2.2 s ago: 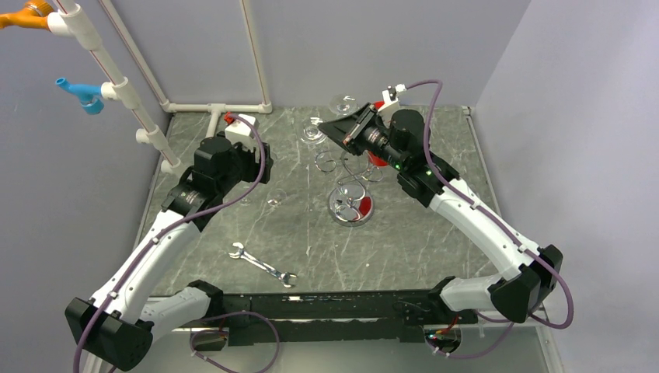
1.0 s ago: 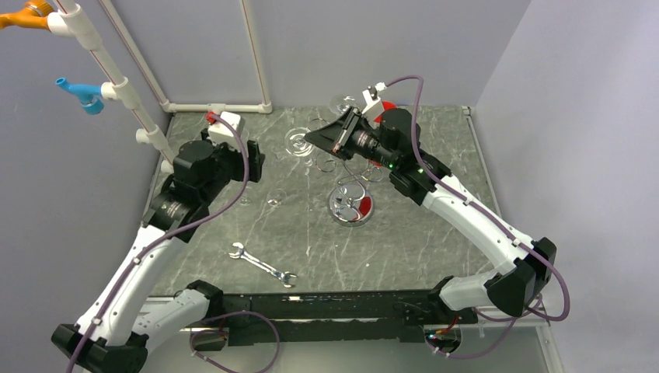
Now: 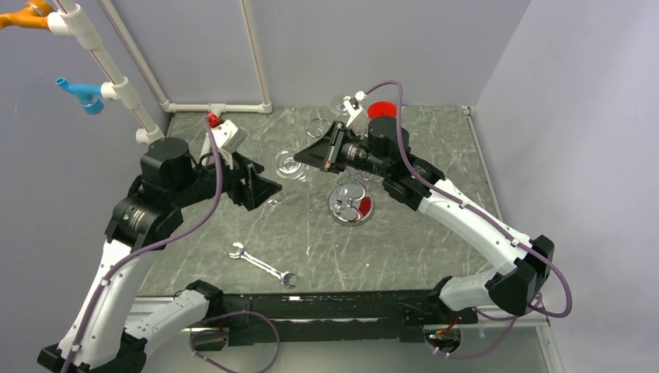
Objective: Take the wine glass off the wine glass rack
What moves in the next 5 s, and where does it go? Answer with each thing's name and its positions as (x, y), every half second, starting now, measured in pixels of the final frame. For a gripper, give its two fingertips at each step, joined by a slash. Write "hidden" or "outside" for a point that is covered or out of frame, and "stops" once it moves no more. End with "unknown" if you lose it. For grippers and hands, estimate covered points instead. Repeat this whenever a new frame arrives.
robot's left gripper: (265, 168)/(281, 184) (279, 179)/(291, 193) (285, 186)/(293, 198) (288, 189)/(296, 200) (291, 187)/(296, 195) (294, 192)/(296, 196) (296, 196)/(297, 198) (298, 196)/(298, 198) (295, 196)/(296, 198) stops
robot's right gripper: (295, 156)/(296, 157) (294, 165)/(296, 165) (296, 164)/(297, 164) (296, 166)/(297, 166) (294, 172)/(295, 172) (294, 173)/(294, 173) (292, 172)/(293, 171) (292, 173)/(293, 172) (291, 173)/(292, 172) (287, 170)/(290, 169) (283, 166)/(288, 164)

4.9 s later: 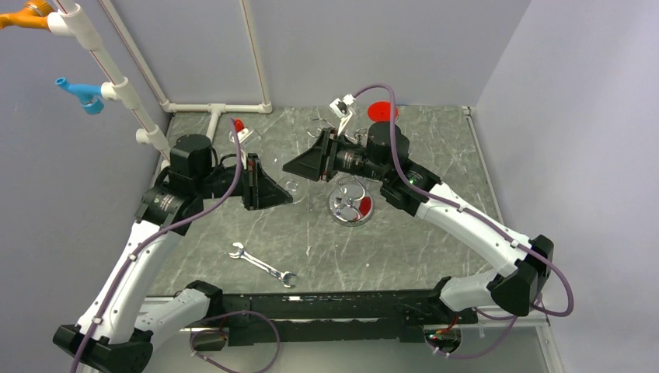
clear wine glass: (286, 173) (287, 172) (287, 169) (286, 165) (285, 161) (285, 159) (284, 154) (284, 146) (285, 142) (284, 134) (278, 135)
robot's left gripper: (291, 196)/(292, 198) (289, 197)/(290, 198) (287, 197)/(287, 199) (286, 192)/(287, 194) (287, 189)/(287, 191) (287, 189)/(287, 191) (286, 190)/(287, 193) (285, 190)/(286, 192) (286, 188)/(286, 191) (287, 184)/(291, 195) (285, 182)/(291, 196)
robot's right gripper: (284, 166)/(288, 165) (286, 160)/(296, 158) (286, 156)/(297, 155) (281, 164)/(291, 164) (278, 165)/(288, 166) (273, 168)/(283, 169) (272, 166)/(276, 168) (272, 165)/(275, 166) (275, 163)/(277, 163) stops

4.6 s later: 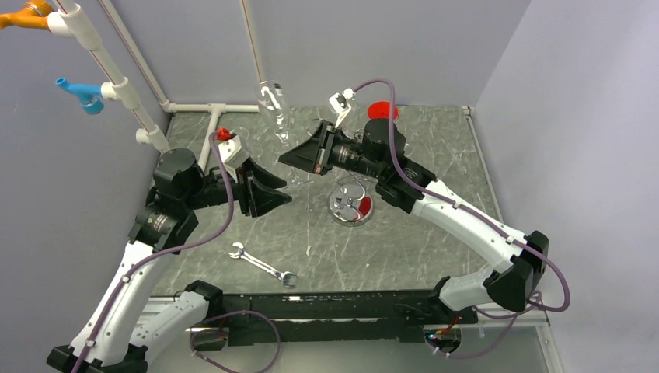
clear wine glass: (281, 131) (277, 137) (282, 137) (292, 140) (299, 144) (298, 146) (296, 148) (295, 152) (297, 158) (294, 170) (291, 184)
robot's left gripper: (286, 183)/(291, 196) (285, 181)/(291, 197) (278, 173)/(291, 198) (274, 163)/(290, 188) (280, 151)/(293, 172) (293, 138)/(299, 151) (294, 127)/(294, 141) (296, 130)/(295, 139) (299, 135)/(299, 144) (300, 146)/(301, 159) (299, 159)/(301, 177)
robot's right gripper: (279, 158)/(281, 158) (281, 162)/(282, 162) (285, 161)/(286, 160) (293, 160)/(294, 160) (302, 166)/(303, 166) (303, 171)/(304, 170) (300, 174)/(301, 173) (298, 177)/(298, 176) (297, 179)/(300, 176) (295, 185)/(301, 172) (302, 173)/(309, 150)

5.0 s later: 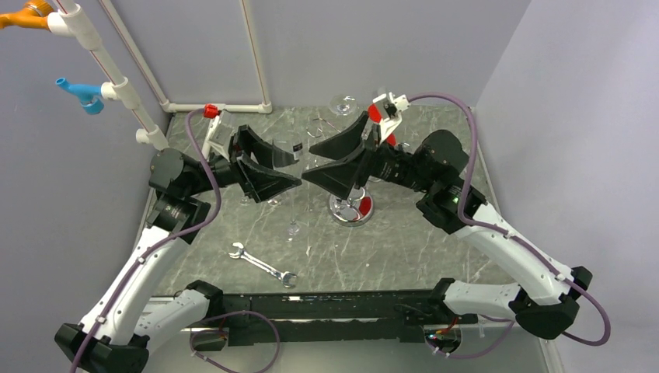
clear wine glass: (290, 185) (287, 185) (288, 184) (289, 183) (290, 187) (290, 190) (292, 191) (295, 183) (293, 179) (283, 186) (273, 192)
robot's left gripper: (299, 160)/(301, 178) (297, 161)/(298, 183) (299, 159)/(301, 181) (301, 162)/(302, 184) (300, 163)/(302, 185) (299, 164)/(301, 188) (296, 157)/(302, 191) (280, 154)/(294, 187) (244, 149)/(270, 178) (223, 160)/(257, 176) (198, 172)/(235, 179)
robot's right gripper: (302, 172)/(309, 148) (291, 163)/(302, 141) (282, 168)/(293, 145) (277, 168)/(285, 150) (275, 168)/(283, 151) (276, 171)/(284, 153) (281, 177)/(287, 158) (284, 172)/(291, 153) (284, 160)/(293, 140) (269, 166)/(279, 146) (258, 184)/(268, 164)

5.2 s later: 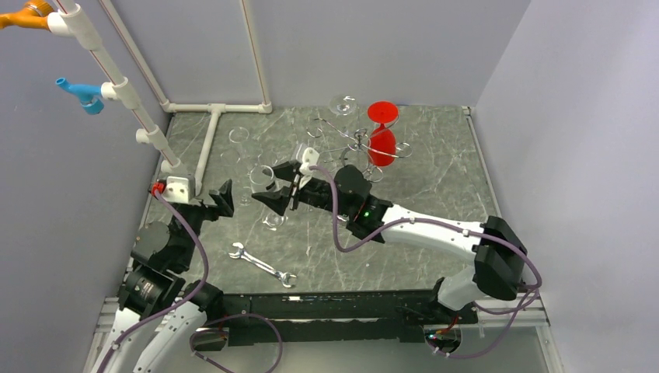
clear wine glass: (268, 195) (261, 204) (259, 209) (261, 210) (263, 211) (265, 212) stops
robot's left gripper: (191, 174)/(229, 178) (178, 178)/(218, 179) (174, 180)/(213, 180) (173, 180)/(213, 180) (173, 180)/(213, 180) (172, 180)/(212, 180) (172, 180)/(212, 180) (172, 180)/(212, 180) (171, 180)/(211, 179) (174, 180)/(213, 179) (180, 178)/(218, 178)
robot's right gripper: (252, 194)/(262, 173) (246, 202)/(257, 182) (243, 208)/(253, 189) (246, 207)/(258, 189) (248, 206)/(261, 189) (248, 209)/(262, 192) (241, 216)/(263, 190) (236, 226)/(260, 195) (242, 206)/(274, 175) (329, 153)/(373, 141) (382, 156)/(425, 154)

